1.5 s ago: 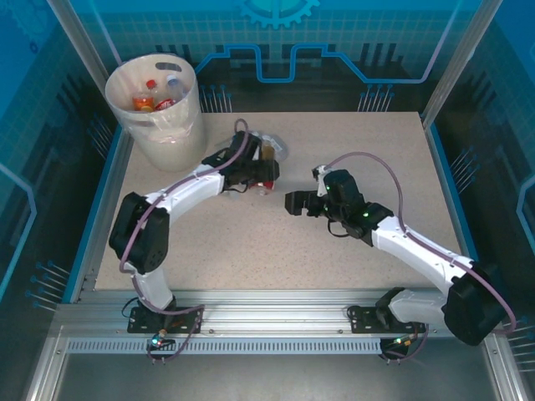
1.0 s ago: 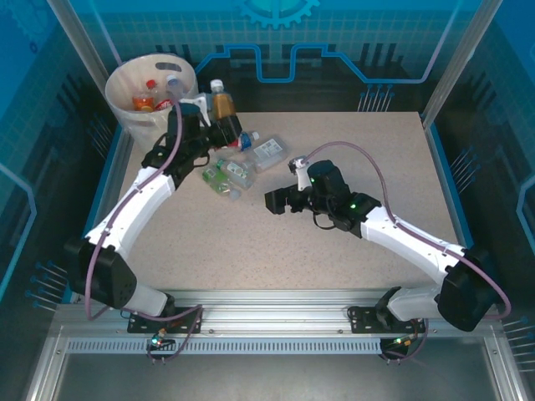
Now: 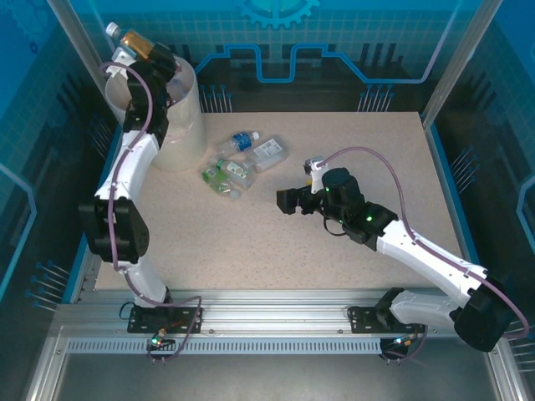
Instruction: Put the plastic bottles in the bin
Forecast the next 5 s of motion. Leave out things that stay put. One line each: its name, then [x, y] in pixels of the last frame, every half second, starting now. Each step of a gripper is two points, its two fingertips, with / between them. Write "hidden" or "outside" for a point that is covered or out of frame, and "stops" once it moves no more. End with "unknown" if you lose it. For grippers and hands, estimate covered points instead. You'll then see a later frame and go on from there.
amber tea bottle with red label: [145, 50] [146, 63] [148, 77] [149, 82] [147, 81] stops
left gripper: [153, 72]/[171, 58] [143, 73]/[164, 56] [133, 75]/[156, 55] [131, 64]/[158, 44] [148, 63]/[179, 49] [151, 73]/[183, 63] [155, 88]/[187, 75] [186, 115]/[217, 104] [201, 149]/[229, 137] [205, 177]/[230, 160] [198, 191]/[224, 172]
right gripper: [279, 201]/[308, 183] [281, 202]/[311, 184] [283, 203]/[313, 185] [283, 205]/[313, 186] [282, 206]/[312, 188] [280, 204]/[309, 185] [280, 204]/[309, 185] [285, 206]/[314, 187] [286, 204]/[316, 187] [290, 206]/[320, 189] [294, 207]/[324, 190]

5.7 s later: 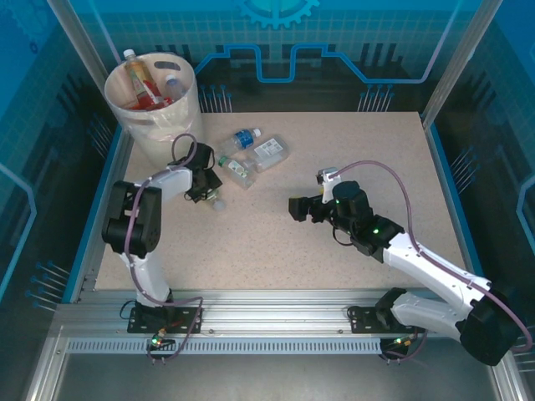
green-label bottle: [206, 190] [186, 138] [165, 86] [156, 57] [165, 64] [174, 71] [177, 74] stops
left gripper: [196, 197]/[218, 181] [178, 149]/[200, 135] [160, 101]/[182, 88] [155, 74]/[178, 62] [169, 78]/[195, 65] [183, 82]/[213, 69] [213, 118]/[242, 105] [229, 160]/[256, 144] [227, 179]/[253, 160] [223, 188]/[249, 168] [225, 189]/[247, 173]

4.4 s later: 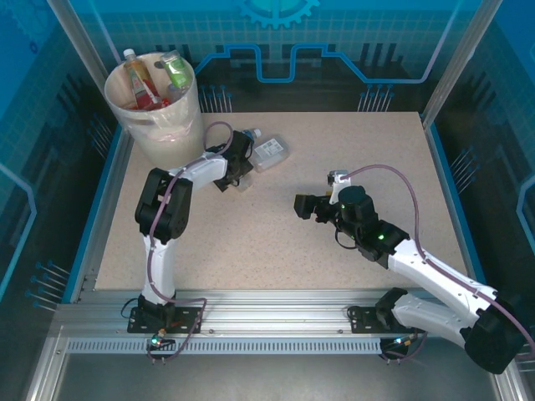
amber tea bottle with red label: [144, 81] [144, 81] [144, 81] [144, 81] [144, 81] [144, 81] [144, 81] [144, 88] hidden hidden [145, 93]
clear bottle with green neck: [234, 172] [232, 173] [227, 166] [211, 124] [196, 83] [179, 58] [160, 58] [165, 73] [166, 79] stops
left gripper: [223, 188]/[250, 167] [225, 188]/[248, 172] [222, 182]/[243, 170] [206, 146]/[229, 136] [190, 111]/[214, 102] [171, 87]/[197, 81] [149, 83]/[174, 79] [151, 88]/[183, 87] [155, 91]/[192, 88] [169, 101]/[204, 94] [205, 139]/[237, 131]
right gripper: [297, 206]/[329, 191] [295, 207]/[326, 192] [293, 208]/[324, 192] [289, 205]/[320, 189] [286, 203]/[316, 186] [282, 201]/[313, 184] [280, 200]/[310, 183] [278, 200]/[308, 182] [279, 198]/[309, 181] [283, 191]/[313, 178] [291, 175]/[320, 168]

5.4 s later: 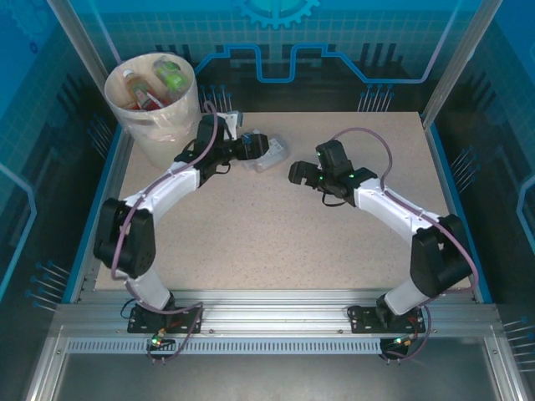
blue-label water bottle: [242, 146] [242, 146] [242, 146] [242, 149] [241, 155] [238, 164] [237, 165] [233, 166] [200, 108] [131, 57] [125, 82]
left gripper: [234, 149]/[267, 145] [236, 140]/[268, 137] [234, 137]/[266, 137] [232, 141]/[259, 143] [231, 147]/[254, 149] [229, 155]/[251, 157] [227, 166]/[249, 169] [223, 170]/[245, 172] [190, 129]/[215, 124] [128, 85]/[156, 74] [119, 89]/[145, 73]
right gripper: [291, 173]/[320, 166] [296, 177]/[326, 170] [299, 179]/[330, 173] [300, 182]/[331, 176] [301, 183]/[332, 176] [301, 183]/[332, 176] [301, 183]/[332, 176] [291, 190]/[322, 179] [261, 192]/[289, 172] [255, 191]/[283, 169] [258, 189]/[286, 168]

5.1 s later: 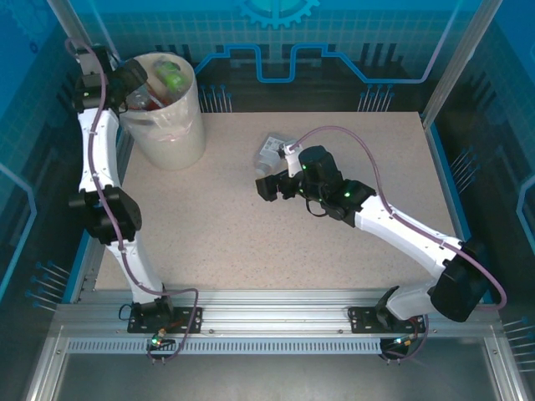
blue-label water bottle: [125, 85] [128, 95] stops
square clear bottle with white label: [271, 154] [271, 154] [271, 154] [271, 154] [271, 154] [271, 154] [270, 155] [268, 158] [269, 140] [230, 90] [172, 60]
left gripper: [118, 89]/[144, 73] [117, 88]/[150, 70] [200, 101]/[233, 92] [231, 121]/[264, 118] [258, 142]/[292, 144] [259, 146]/[289, 151] [257, 150]/[285, 156] [255, 155]/[281, 161] [255, 144]/[282, 146] [215, 105]/[244, 104] [159, 77]/[191, 74]
right gripper: [258, 189]/[287, 168] [262, 187]/[291, 168] [285, 182]/[315, 171] [295, 183]/[325, 173] [303, 183]/[335, 175] [306, 184]/[339, 177] [307, 186]/[340, 178] [304, 188]/[336, 178] [286, 193]/[317, 177] [276, 185]/[307, 168] [276, 184]/[307, 167]

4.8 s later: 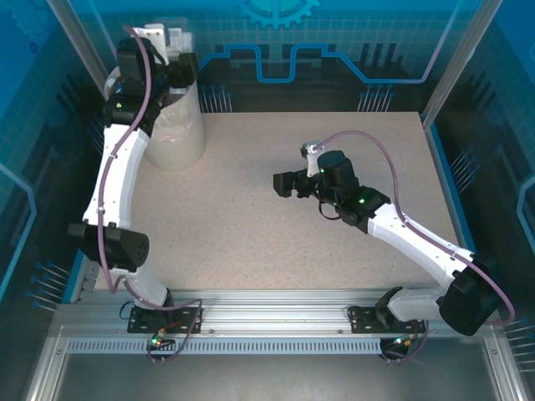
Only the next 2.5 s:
square clear bottle with white label: [175, 53] [166, 72] [169, 82] stops
left gripper: [163, 74]/[195, 69] [152, 84]/[184, 83] [149, 79]/[186, 76] [145, 119]/[177, 109] [159, 198]/[183, 187] [174, 200]/[198, 191]
right gripper: [275, 184]/[306, 166] [277, 184]/[308, 167] [286, 184]/[318, 170] [335, 182]/[369, 179] [369, 201]/[420, 212] [350, 201]/[382, 195]

